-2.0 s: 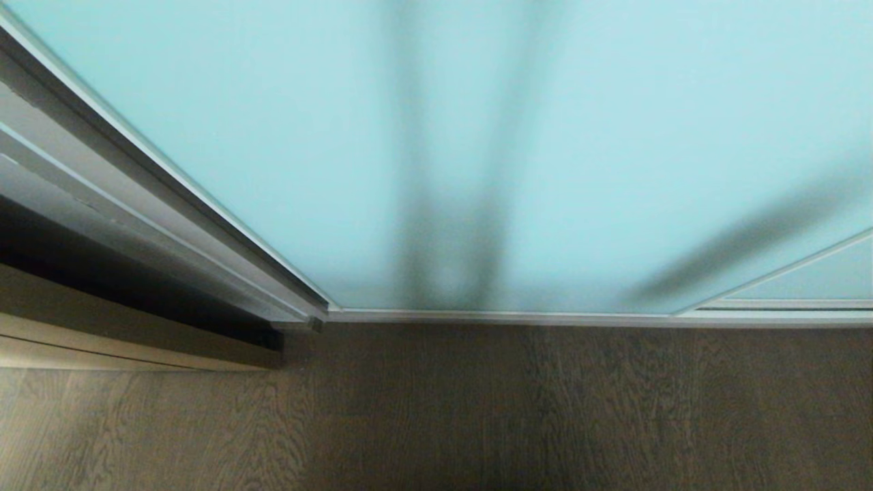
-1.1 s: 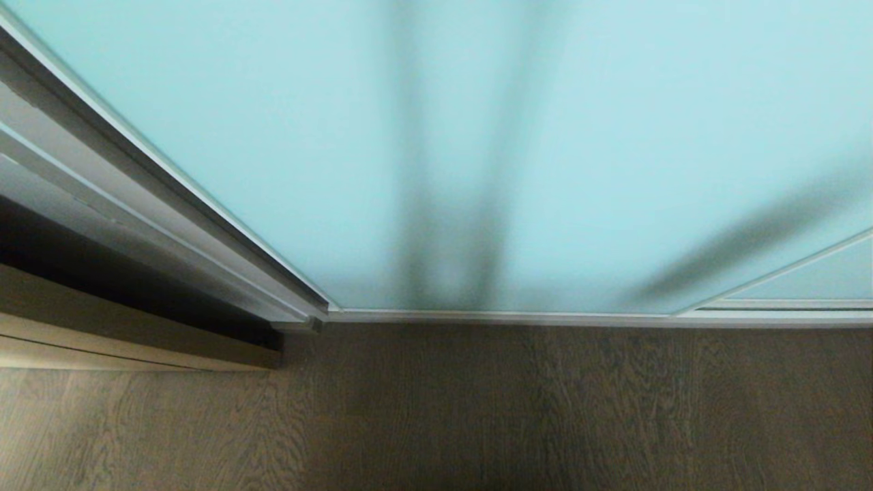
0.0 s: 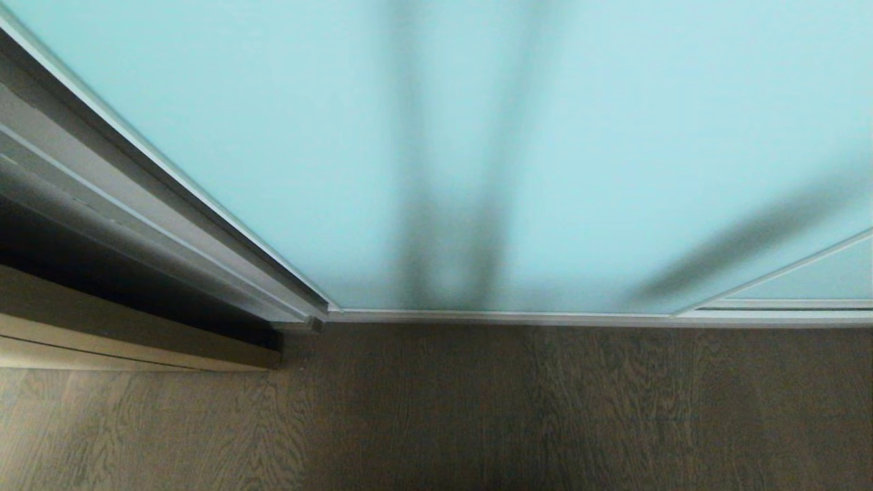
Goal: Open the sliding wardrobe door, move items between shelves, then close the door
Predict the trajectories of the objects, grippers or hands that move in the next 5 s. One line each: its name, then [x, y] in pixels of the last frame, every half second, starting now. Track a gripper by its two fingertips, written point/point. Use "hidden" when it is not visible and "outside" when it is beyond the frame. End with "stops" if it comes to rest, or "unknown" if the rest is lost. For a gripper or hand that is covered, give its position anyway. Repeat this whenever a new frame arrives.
light blue sliding wardrobe door: [477, 139] [477, 139] [477, 139] [477, 139] [477, 139] [477, 139] [480, 139] [526, 142] [571, 145] [611, 148] [651, 153]
robot's left gripper: outside outside outside outside outside outside [24, 17]/[26, 17] [123, 39]/[125, 39] [231, 66]/[232, 66] [346, 102]/[347, 102] [432, 112]/[433, 112]

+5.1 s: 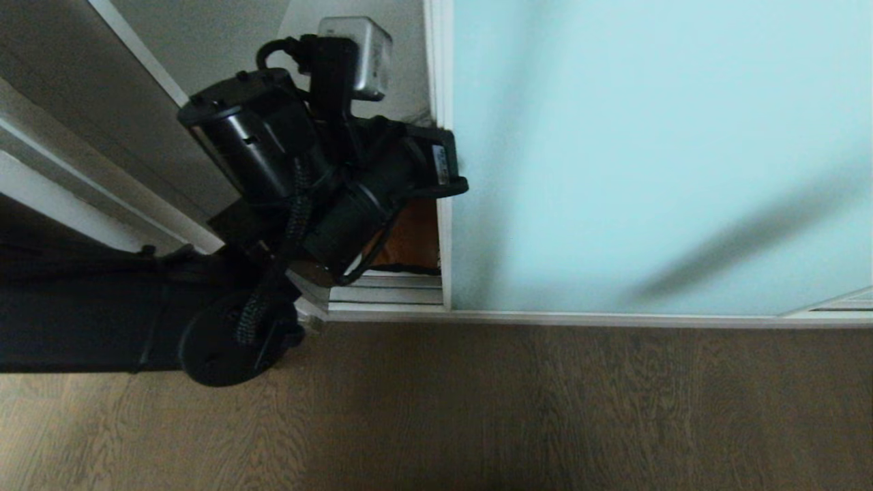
light blue sliding wardrobe door: [656, 154] [729, 173] [778, 215] [794, 248] [809, 269] [817, 279] [824, 286] stops
robot's left gripper: [445, 112]/[447, 112] [485, 124]/[486, 124] [353, 44]/[355, 44] [156, 83]/[158, 83] outside outside outside outside outside stops

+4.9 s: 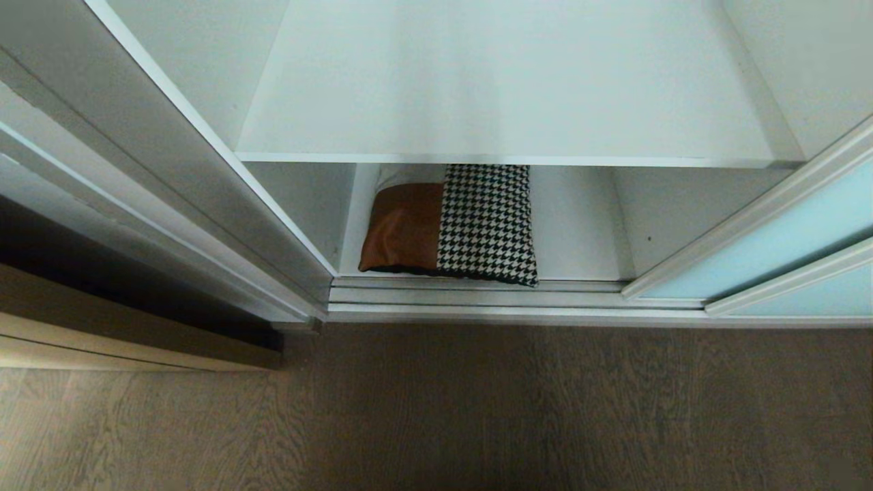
robot's right gripper: outside outside outside outside outside outside [753, 387]/[754, 387] [675, 371]/[676, 371] [628, 357]/[629, 357] [594, 350]/[595, 350] [576, 338]/[582, 338]

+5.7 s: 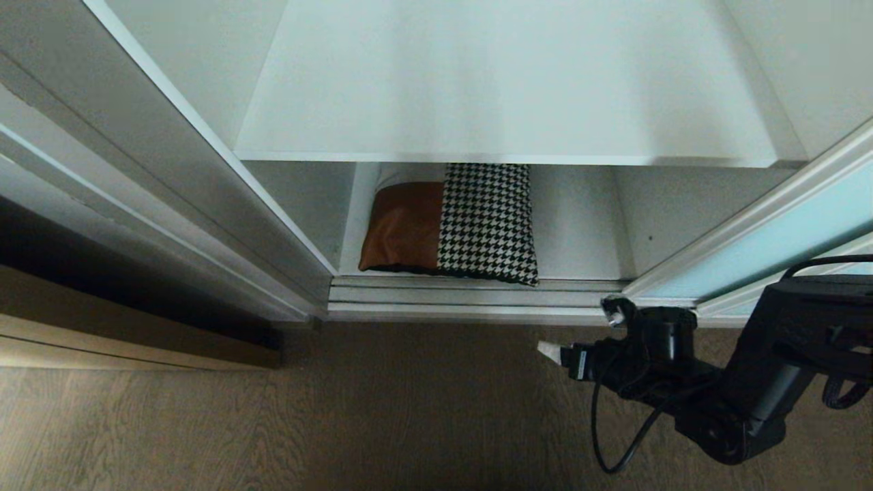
robot's right gripper: [540, 347]/[572, 349] [507, 371]/[546, 368] [508, 342]/[547, 339] [511, 326]/[541, 325] [512, 317]/[513, 317] [524, 319]/[525, 319] [534, 302]/[534, 302] [525, 288]/[544, 285] [507, 275]/[538, 271] [516, 270]/[551, 264] [505, 265]/[540, 260]

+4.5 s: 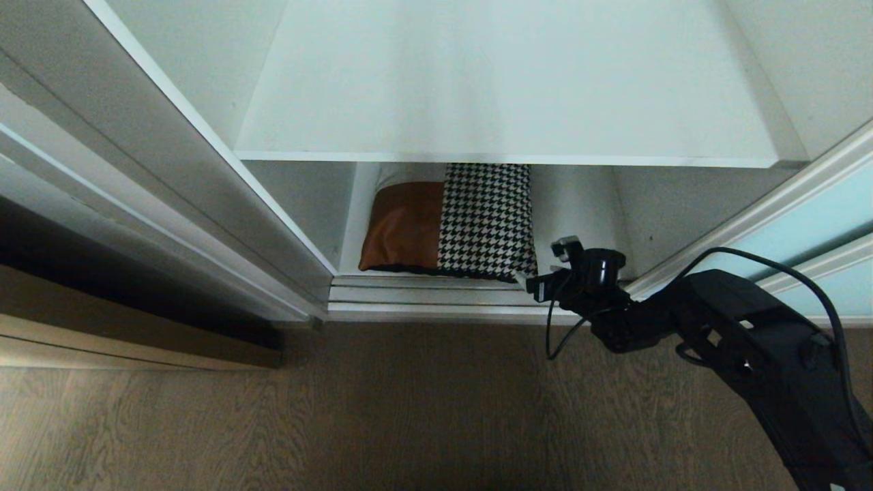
brown and houndstooth cushion: [450, 214] [450, 214] [450, 214] [448, 212] [447, 211] [447, 211] [447, 211] [447, 211] [447, 211] [464, 225] [473, 229]
robot's right gripper: [515, 271]/[550, 265] [506, 265]/[541, 260] [501, 270]/[536, 264] [486, 263]/[520, 258] [493, 265]/[527, 261] [499, 272]/[533, 268] [499, 278]/[527, 274] [512, 273]/[514, 273] [515, 269]/[516, 269] [540, 289]/[542, 289] [555, 286]/[556, 286]

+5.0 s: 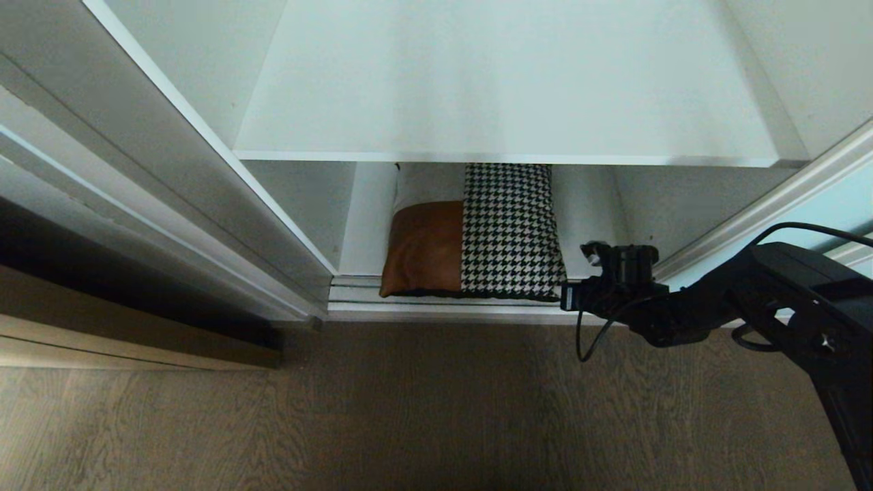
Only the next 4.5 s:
brown and houndstooth cushion: [473, 229] [480, 234] [482, 238] [484, 241] [483, 242] stops
robot's left gripper: outside outside outside [51, 476]/[52, 476] [224, 399]/[225, 399] [314, 371]/[315, 371] [345, 349]/[345, 349] [353, 341]/[356, 341] [353, 319]/[380, 320] [364, 302]/[398, 300]
robot's right gripper: [555, 286]/[556, 286] [561, 297]/[563, 298] [569, 304]/[571, 304] [566, 308]/[568, 308] [560, 313]/[562, 313] [557, 317]/[559, 317] [560, 318]/[561, 318] [562, 325]/[564, 325] stops

